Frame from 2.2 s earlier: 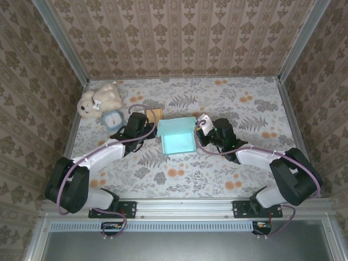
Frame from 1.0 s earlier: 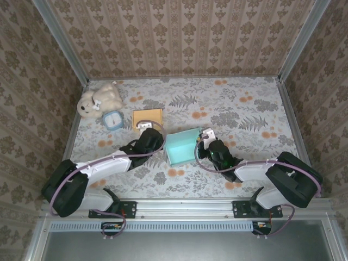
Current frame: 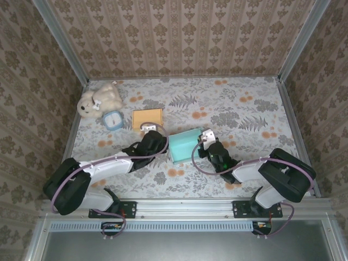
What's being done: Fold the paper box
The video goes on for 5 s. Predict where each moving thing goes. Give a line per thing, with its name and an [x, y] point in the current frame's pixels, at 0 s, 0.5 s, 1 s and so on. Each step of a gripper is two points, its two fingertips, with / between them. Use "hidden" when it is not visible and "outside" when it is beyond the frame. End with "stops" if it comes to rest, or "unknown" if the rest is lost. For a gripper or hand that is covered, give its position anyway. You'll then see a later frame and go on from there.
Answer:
light blue paper box: [185, 146] [185, 148] [183, 152] [181, 152] [178, 152] [177, 150] [177, 147] [178, 146] [178, 146] [178, 147] [178, 150]
robot's left gripper: [158, 141]/[164, 140] [160, 144]/[166, 143] [157, 149]/[163, 148] [149, 149]/[156, 148] [145, 137]/[152, 136] [154, 141]/[161, 140] [155, 142]/[162, 142] [155, 143]/[162, 143] [154, 144]/[161, 144] [153, 147]/[160, 146] [148, 146]/[157, 145]
robot's right gripper: [200, 137]/[201, 137] [200, 140]/[200, 140] [198, 144]/[198, 144] [197, 145]/[197, 145] [192, 144]/[192, 144] [189, 148]/[193, 145] [192, 151]/[199, 147] [206, 150]/[217, 146] [197, 141]/[210, 136] [185, 137]/[197, 132] [186, 144]/[197, 140]

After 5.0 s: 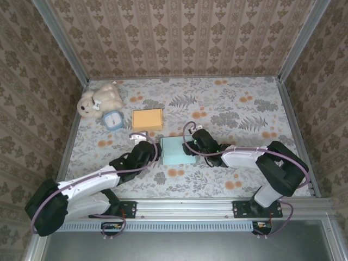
robot's left gripper: [148, 146]/[157, 145] [145, 152]/[161, 143] [154, 153]/[170, 142] [156, 159]/[171, 147] [157, 159]/[173, 147] [158, 160]/[173, 148] [160, 161]/[175, 149] [161, 163]/[176, 150] [162, 163]/[176, 150] [164, 162]/[178, 149] [165, 162]/[178, 149]
robot's right gripper: [186, 144]/[197, 140] [189, 150]/[200, 147] [190, 150]/[201, 148] [190, 151]/[201, 148] [190, 151]/[201, 148] [190, 151]/[201, 149] [190, 151]/[201, 148] [189, 151]/[200, 148] [189, 151]/[200, 148] [193, 149]/[204, 147] [203, 155]/[212, 153]

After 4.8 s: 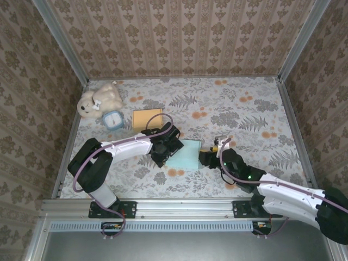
light blue paper box: [183, 154] [183, 154] [184, 154] [184, 154] [184, 154] [184, 153] [184, 152] [183, 151] [183, 149] [182, 147] [182, 146]
robot's right gripper: [200, 151]/[210, 149] [199, 161]/[208, 159] [194, 166]/[202, 164] [192, 167]/[200, 165] [192, 168]/[199, 166] [192, 168]/[198, 166] [193, 167]/[199, 165] [193, 165]/[200, 163] [192, 162]/[199, 160] [194, 157]/[202, 155] [195, 150]/[204, 148]

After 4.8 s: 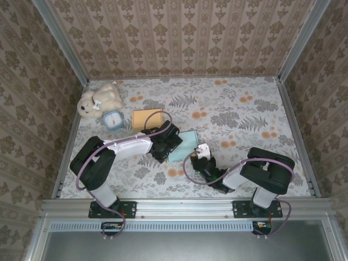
light blue paper box: [182, 146] [183, 146] [182, 151] [183, 151] [183, 151] [183, 151] [184, 151] [186, 151] stops
robot's left gripper: [165, 157]/[177, 145] [166, 158]/[179, 145] [165, 163]/[180, 151] [158, 151]/[176, 143] [159, 132]/[176, 132] [166, 137]/[182, 138] [178, 139]/[194, 141] [180, 138]/[196, 140] [179, 137]/[196, 138] [166, 146]/[183, 147] [169, 154]/[186, 155]
robot's right gripper: [194, 153]/[202, 150] [197, 146]/[206, 144] [198, 147]/[207, 146] [206, 144]/[207, 144] [200, 140]/[200, 140] [199, 142]/[199, 142] [198, 142]/[199, 142] [201, 143]/[201, 143] [207, 142]/[208, 142] [209, 153]/[209, 153] [208, 170]/[208, 170]

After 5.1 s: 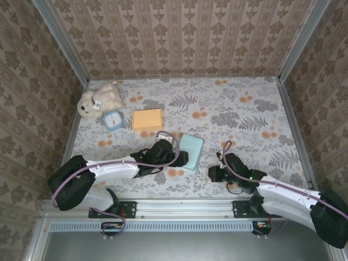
robot's left gripper: [169, 154]/[185, 156] [170, 157]/[186, 158] [175, 158]/[191, 160] [180, 159]/[197, 162] [179, 157]/[197, 160] [176, 155]/[194, 158] [154, 154]/[173, 151] [165, 167]/[181, 163] [175, 169]/[188, 164] [176, 168]/[189, 163] [174, 158]/[188, 151]
robot's right gripper: [208, 171]/[208, 171] [205, 174]/[205, 174] [201, 172]/[201, 172] [200, 171]/[200, 171] [198, 171]/[198, 171] [195, 173]/[196, 173] [208, 159]/[212, 159] [206, 144]/[215, 142] [193, 140]/[202, 138] [193, 143]/[202, 140] [199, 150]/[207, 149]

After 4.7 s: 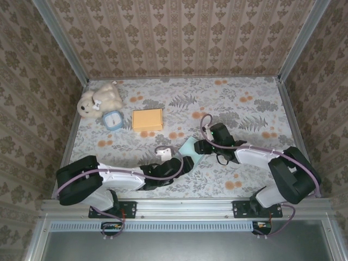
light blue paper box: [190, 154] [190, 155] [191, 155] [191, 155] [191, 155] [191, 155] [190, 154] [190, 150] [193, 132] [190, 117] [190, 119]
robot's left gripper: [176, 166]/[190, 160] [172, 157]/[186, 151] [163, 156]/[179, 150] [161, 156]/[177, 151] [162, 158]/[178, 153] [167, 158]/[183, 155] [173, 157]/[186, 155] [172, 151]/[184, 149] [176, 128]/[187, 125] [174, 112]/[185, 110] [173, 115]/[186, 112]
robot's right gripper: [196, 146]/[205, 144] [199, 151]/[207, 151] [206, 146]/[215, 146] [210, 146]/[219, 145] [208, 151]/[217, 149] [205, 152]/[214, 151] [201, 152]/[209, 151] [198, 151]/[205, 150] [200, 133]/[208, 133] [198, 118]/[206, 119] [198, 118]/[206, 119]

